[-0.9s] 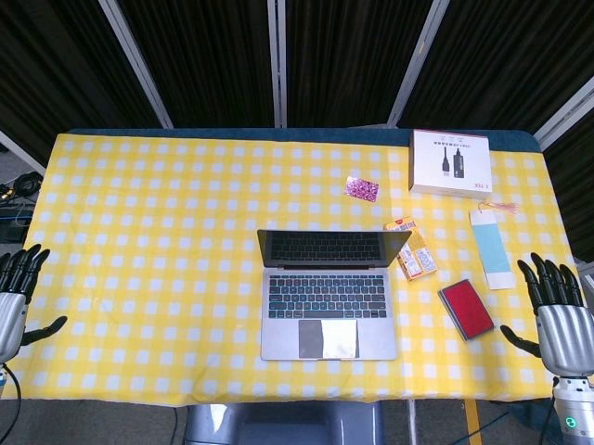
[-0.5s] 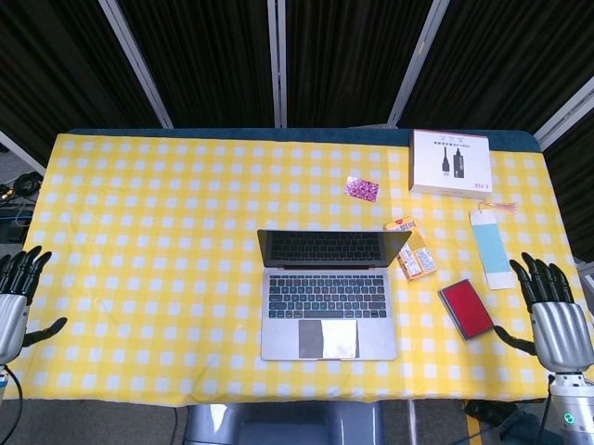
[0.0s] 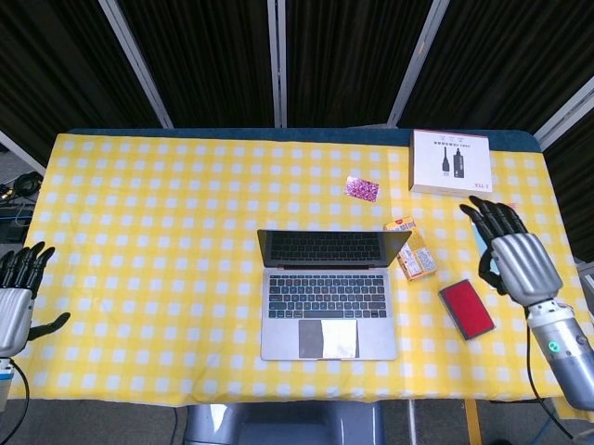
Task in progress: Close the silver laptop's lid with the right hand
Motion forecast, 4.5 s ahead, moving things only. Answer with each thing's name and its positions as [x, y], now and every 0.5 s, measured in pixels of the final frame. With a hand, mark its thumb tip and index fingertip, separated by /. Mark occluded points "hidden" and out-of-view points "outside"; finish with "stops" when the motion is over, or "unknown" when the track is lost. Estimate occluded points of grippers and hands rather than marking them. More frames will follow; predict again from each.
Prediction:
silver laptop: [329, 295] [329, 295] [329, 295] [329, 299] [327, 311] stops
right robot hand: [488, 252]/[460, 206] [426, 237]/[395, 201] [391, 242]/[359, 214] [381, 259]/[350, 234] [372, 285]/[342, 266] [373, 320]/[342, 304] [377, 339]/[348, 325] [379, 341]/[352, 329] [383, 337]/[355, 322] [394, 319]/[363, 293]

